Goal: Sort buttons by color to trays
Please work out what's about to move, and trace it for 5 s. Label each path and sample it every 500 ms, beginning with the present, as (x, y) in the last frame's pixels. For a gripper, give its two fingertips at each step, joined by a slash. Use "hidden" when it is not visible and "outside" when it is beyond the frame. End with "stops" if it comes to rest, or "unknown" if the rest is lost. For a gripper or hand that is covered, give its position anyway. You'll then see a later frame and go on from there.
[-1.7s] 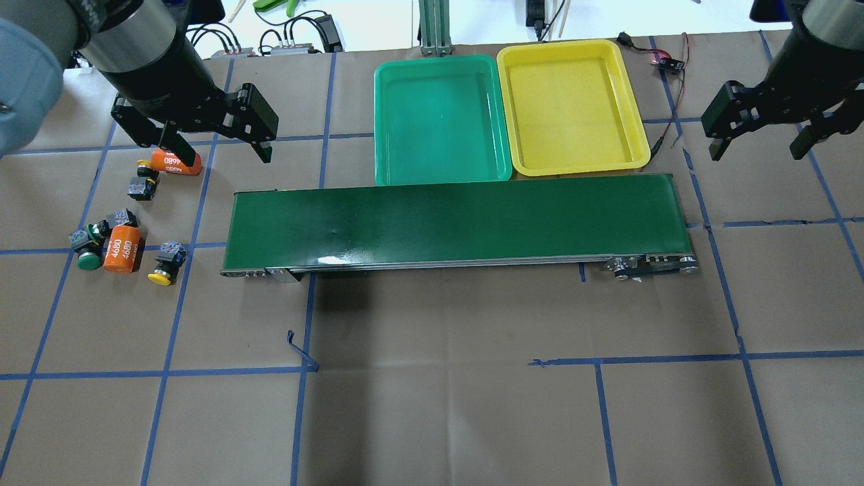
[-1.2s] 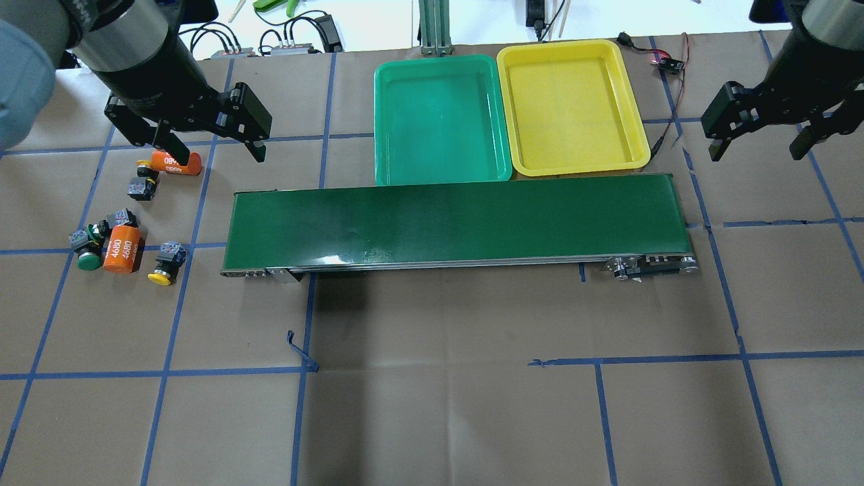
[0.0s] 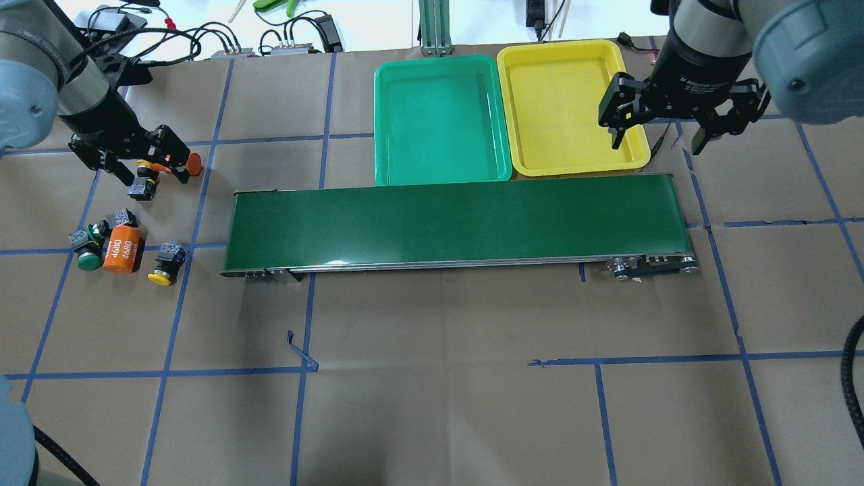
yellow push button: (166, 263) (166, 263) (166, 263) (167, 263) (164, 244) (174, 228) (217, 218) (259, 208) (278, 219) (303, 218) (330, 217)
robot's left gripper: (135, 183)/(186, 180) (143, 221)/(188, 220) (164, 256)/(203, 258) (163, 262)/(192, 264) (162, 249)/(182, 252) (180, 222)/(196, 232) (220, 208)/(226, 226) (260, 203)/(259, 223) (279, 208)/(277, 229) (249, 179)/(253, 219) (188, 140)/(198, 175)
robot's right gripper: (617, 144)/(689, 149) (586, 152)/(657, 159) (586, 158)/(657, 163) stops

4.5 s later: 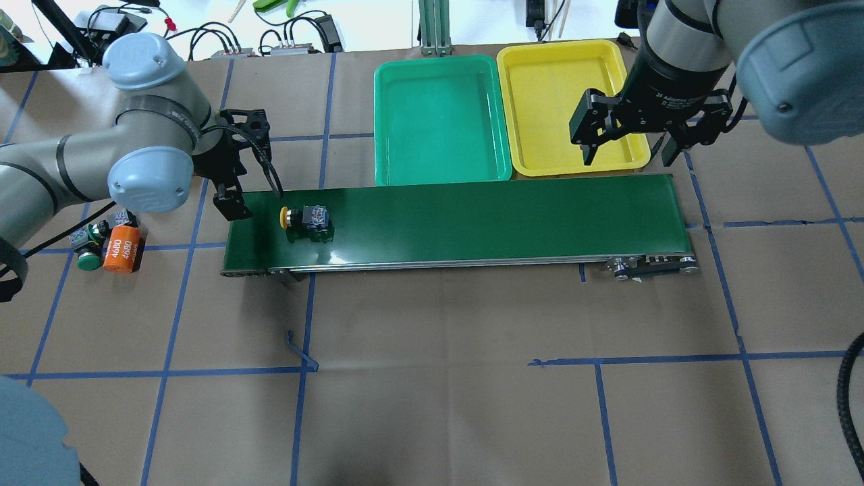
yellow push button: (305, 217) (332, 217) (360, 215) (387, 214) (414, 213) (442, 212) (470, 211) (498, 210) (526, 209) (554, 208) (583, 208)
orange cylinder marked 4680: hidden hidden (175, 162) (176, 163) (177, 162) (180, 156) (223, 176) (262, 205) (287, 223) (315, 222) (343, 221)
robot's left gripper: (244, 177)/(249, 216) (185, 138)/(194, 173) (170, 125)/(169, 160) (184, 144)/(176, 177) (187, 157)/(181, 179) (191, 151)/(186, 171) (234, 165)/(229, 187) (280, 207)/(278, 230) (284, 203)/(281, 236) (245, 179)/(246, 220) (163, 185)/(177, 221)
robot's right gripper: (590, 159)/(662, 160) (586, 163)/(657, 162) (589, 189)/(646, 164) (609, 206)/(630, 155) (613, 207)/(624, 153) (624, 209)/(619, 152) (622, 211)/(615, 156) (603, 207)/(597, 156) (573, 220)/(570, 172) (564, 230)/(557, 185) (588, 237)/(579, 194)

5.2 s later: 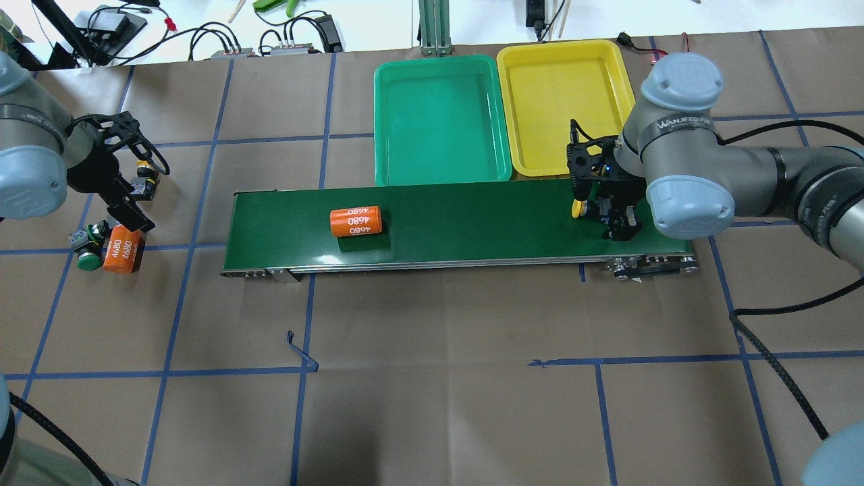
yellow push button: (595, 208) (630, 199) (649, 139) (632, 113) (600, 119) (577, 123) stops
orange cylinder marked 4680: (355, 221) (384, 220) (413, 219) (443, 218) (472, 216) (500, 215) (528, 214) (556, 213) (576, 212) (618, 209) (648, 208)
orange cylinder marked 4680: (123, 248) (123, 248) (123, 249) (133, 239) (148, 221) (181, 206) (237, 207) (282, 217) (303, 222) (341, 222) (370, 220)
robot's left gripper: (134, 194)/(153, 227) (92, 227)/(122, 249) (101, 248)/(136, 257) (112, 249)/(132, 254) (119, 229)/(135, 240) (175, 199)/(183, 219) (256, 200)/(257, 223) (283, 209)/(282, 233) (257, 183)/(259, 225) (174, 169)/(190, 205) (135, 147)/(168, 170)
robot's right gripper: (607, 235)/(600, 198) (644, 218)/(639, 198) (672, 158)/(668, 137) (649, 87)/(645, 68) (607, 114)/(603, 98) (592, 122)/(585, 88) (623, 121)/(614, 81) (621, 186)/(618, 138) (603, 216)/(598, 165) (599, 215)/(587, 162) (599, 207)/(588, 153)

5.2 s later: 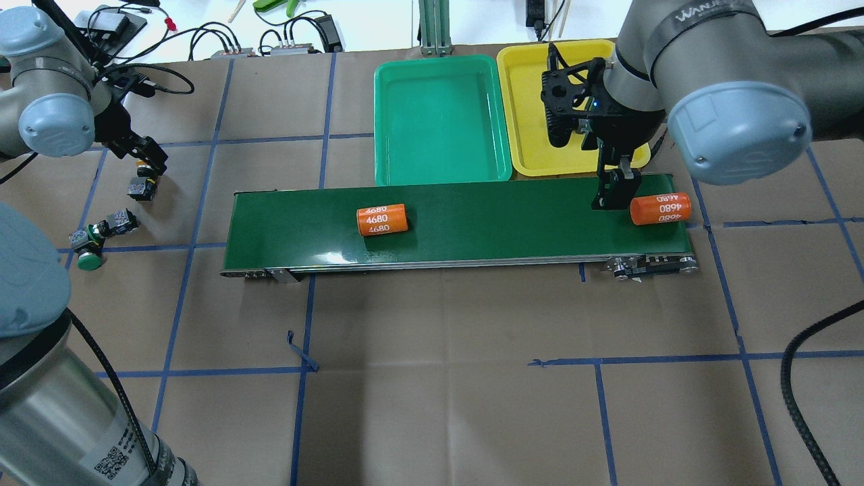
orange cylinder marked 4680: (660, 208) (695, 209) (739, 220) stops
orange cylinder marked 4680: (382, 220) (410, 219) (437, 217) (469, 216) (497, 215) (524, 214) (554, 212) (583, 211) (614, 210) (645, 208) (672, 208)
yellow push button: (143, 181) (143, 181) (147, 182) (146, 180) (150, 157) (187, 171) (234, 188) (268, 206) (293, 221) (315, 223) (342, 221)
robot's left gripper: (127, 155)/(163, 171) (126, 174)/(166, 178) (140, 184)/(164, 186) (141, 182)/(161, 183) (146, 157)/(165, 164) (190, 163)/(200, 179) (232, 182)/(232, 202) (274, 195)/(271, 216) (286, 213)/(284, 236) (275, 188)/(272, 232) (206, 162)/(217, 204)
robot's right gripper: (598, 205)/(589, 151) (598, 206)/(591, 151) (597, 208)/(590, 153) (595, 209)/(591, 155) (593, 208)/(590, 154) (592, 210)/(588, 156) (591, 212)/(584, 159) (592, 218)/(585, 166) (592, 228)/(585, 177) stops

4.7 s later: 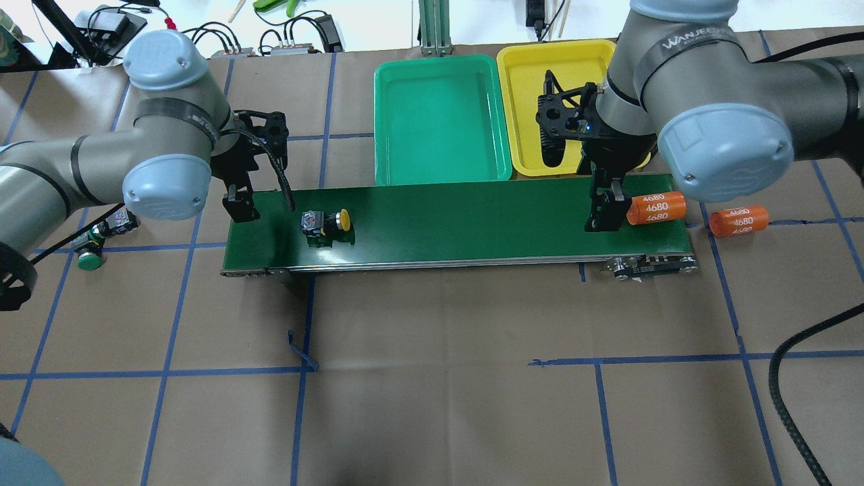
orange cylinder marked 4680: (656, 208) (681, 207) (704, 204) (702, 197) (694, 194) hidden hidden (687, 182) stops
yellow push button: (325, 221) (353, 221) (380, 220) (403, 219) (438, 217) (466, 216) (493, 216) (521, 215) (549, 197) (593, 133) (583, 130)
green push button: (113, 225) (113, 225) (113, 225) (113, 225) (113, 225) (111, 216) (151, 186) (238, 177) (268, 201) (286, 223) (313, 223)
robot's left gripper: (254, 174)/(255, 218) (170, 166)/(187, 205) (106, 189)/(129, 220) (99, 199)/(112, 232) (116, 212)/(125, 242) (119, 213)/(124, 230) (157, 182)/(159, 199) (245, 172)/(243, 190) (282, 201)/(280, 220) (285, 207)/(281, 232) (256, 182)/(253, 225)
robot's right gripper: (591, 228)/(585, 176) (588, 219)/(583, 167) (575, 204)/(570, 151) (530, 203)/(528, 154) (469, 227)/(471, 180) (460, 238)/(461, 194) (498, 239)/(497, 199) (532, 227)/(531, 209) (572, 199)/(571, 183) (610, 143)/(609, 126) (596, 119)/(595, 103)

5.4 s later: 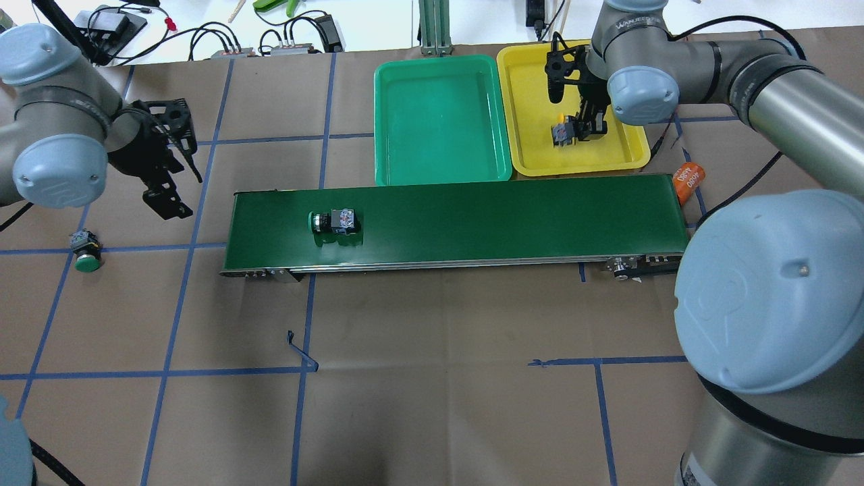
green push button: (333, 221) (356, 221) (387, 219) (418, 218) (446, 217) (474, 215) (501, 212) (528, 209) (545, 194) (535, 148) (525, 102)
green push button: (86, 250) (86, 250) (86, 250) (86, 250) (83, 246) (93, 234) (151, 222) (210, 210) (259, 203) (283, 211) (307, 219)
robot's left gripper: (182, 173)/(190, 214) (78, 194)/(106, 225) (50, 229)/(93, 237) (60, 243)/(102, 244) (70, 245)/(100, 247) (68, 217)/(90, 224) (134, 177)/(149, 194) (233, 178)/(236, 201) (271, 198)/(265, 222) (286, 206)/(278, 229) (291, 178)/(281, 222)
robot's right gripper: (586, 136)/(584, 118) (587, 134)/(585, 94) (568, 152)/(568, 107) (548, 174)/(547, 128) (525, 200)/(524, 155) (488, 231)/(489, 187) (501, 241)/(498, 197) (547, 226)/(542, 190) (585, 204)/(581, 185) (606, 154)/(603, 133) (542, 110)/(541, 91)

